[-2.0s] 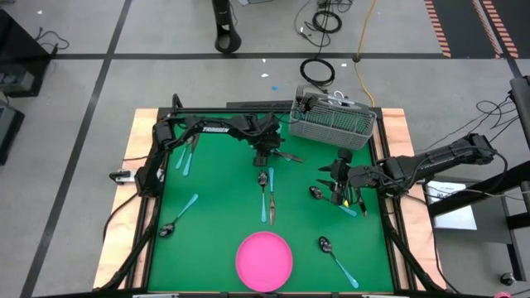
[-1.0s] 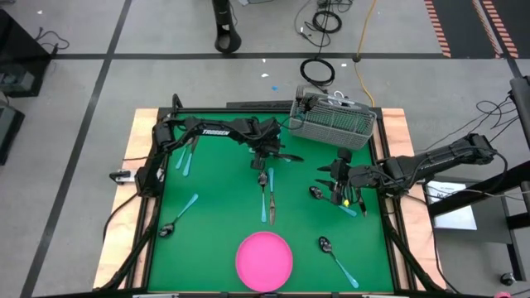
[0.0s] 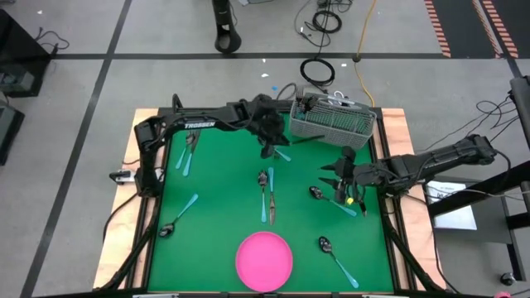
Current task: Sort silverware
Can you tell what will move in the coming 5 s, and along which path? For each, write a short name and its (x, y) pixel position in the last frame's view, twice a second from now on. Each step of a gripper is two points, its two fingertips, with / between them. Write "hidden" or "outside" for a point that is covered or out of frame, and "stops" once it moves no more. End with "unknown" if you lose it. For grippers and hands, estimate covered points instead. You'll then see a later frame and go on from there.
teal-handled knife: (295, 142) (303, 129) (311, 116) (317, 106) (323, 103) (327, 108) (331, 118) stops
robot's left gripper: (290, 143)/(290, 144) (311, 112)/(311, 112) (323, 103)/(323, 103) (322, 101)/(323, 101) (323, 107)/(324, 109) (322, 107)/(326, 111) (326, 110)/(329, 115) (300, 148)/(300, 154) (229, 152)/(230, 157) (196, 158)/(200, 162) (189, 152)/(193, 155)
robot's right gripper: (319, 178)/(322, 169) (329, 172)/(332, 163) (329, 171)/(332, 163) (330, 172)/(332, 163) (330, 172)/(333, 164) (330, 172)/(333, 164) (330, 173)/(333, 165) stops

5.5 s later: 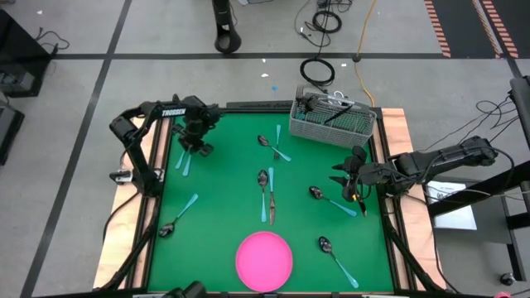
teal-handled knife: (191, 153) (191, 153) (192, 153) (192, 153) (197, 152) (206, 150) (213, 149) stops
robot's left gripper: (187, 152)/(191, 155) (189, 154)/(193, 157) (190, 154)/(194, 156) (191, 155)/(195, 158) (193, 156)/(193, 157) (204, 150)/(204, 151) (210, 151)/(211, 151) (207, 148)/(212, 153) (208, 151)/(212, 156) stops

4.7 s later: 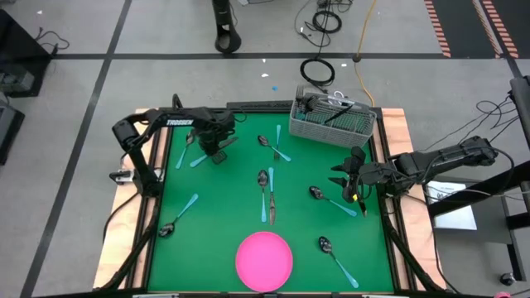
teal-handled knife: (214, 151) (219, 149) (238, 137) (267, 123) (296, 108) (304, 109) (312, 110) (317, 113) (325, 120) stops
robot's left gripper: (209, 153)/(210, 154) (214, 151)/(214, 152) (235, 142)/(236, 143) (276, 125)/(277, 126) (310, 110)/(311, 112) (320, 102)/(320, 103) (318, 105)/(319, 106) (318, 116)/(319, 117) (316, 117)/(318, 121) (311, 123)/(313, 129) (271, 148)/(270, 154)
robot's right gripper: (329, 178)/(331, 170) (329, 178)/(331, 170) (329, 179)/(331, 171) (326, 179)/(328, 170) (326, 179)/(328, 170) (329, 157)/(334, 150) (338, 144)/(345, 137) (338, 145)/(345, 138) (338, 146)/(344, 139) (336, 150)/(342, 143) (336, 152)/(342, 145)

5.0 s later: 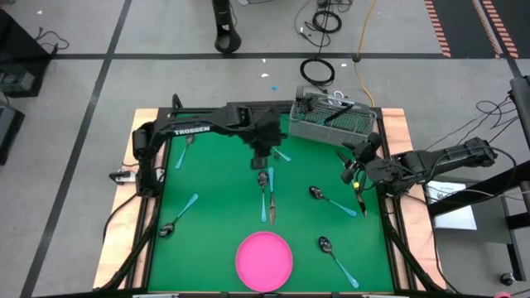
robot's left gripper: (271, 148)/(270, 154) (260, 171)/(259, 177) (276, 177)/(272, 181) (276, 181)/(271, 185) (279, 184)/(274, 186) (277, 186)/(272, 189) stops

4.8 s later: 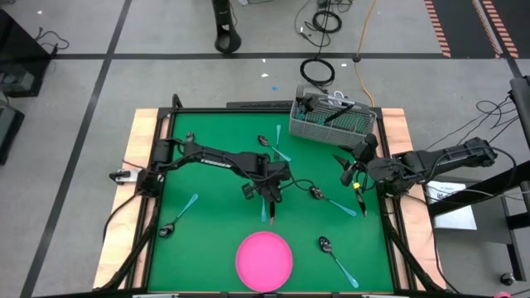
teal-handled knife: (272, 196) (272, 196) (272, 195) (280, 197) stops
robot's left gripper: (275, 186)/(269, 188) (273, 185)/(268, 187) (269, 187)/(265, 189) (275, 189)/(275, 189) (278, 188)/(278, 188) (277, 149)/(277, 150) (282, 135)/(285, 137) (274, 131)/(277, 133) (277, 139)/(279, 141) (275, 140)/(281, 145) (274, 142)/(281, 147)

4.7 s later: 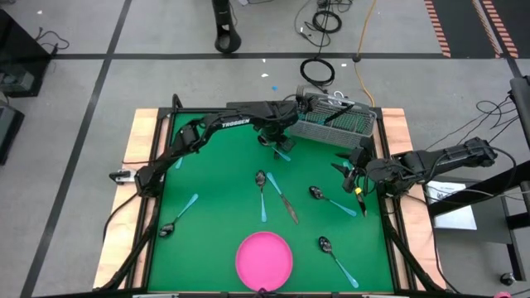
teal-handled fork: (277, 142) (277, 142) (277, 142) (277, 142) hidden (277, 142) (277, 142) (277, 142) (278, 150) (285, 151) (284, 130)
teal-handled spoon: (273, 147) (273, 147) (273, 147) (273, 147) (273, 147) (273, 147) (273, 148) (272, 148) hidden (288, 150) (288, 145)
robot's left gripper: (274, 141)/(280, 146) (274, 142)/(281, 147) (277, 143)/(284, 148) (274, 142)/(279, 148) (280, 153)/(280, 163) (276, 154)/(277, 163) (277, 152)/(277, 159) (272, 155)/(272, 155) (271, 167)/(270, 167) stops

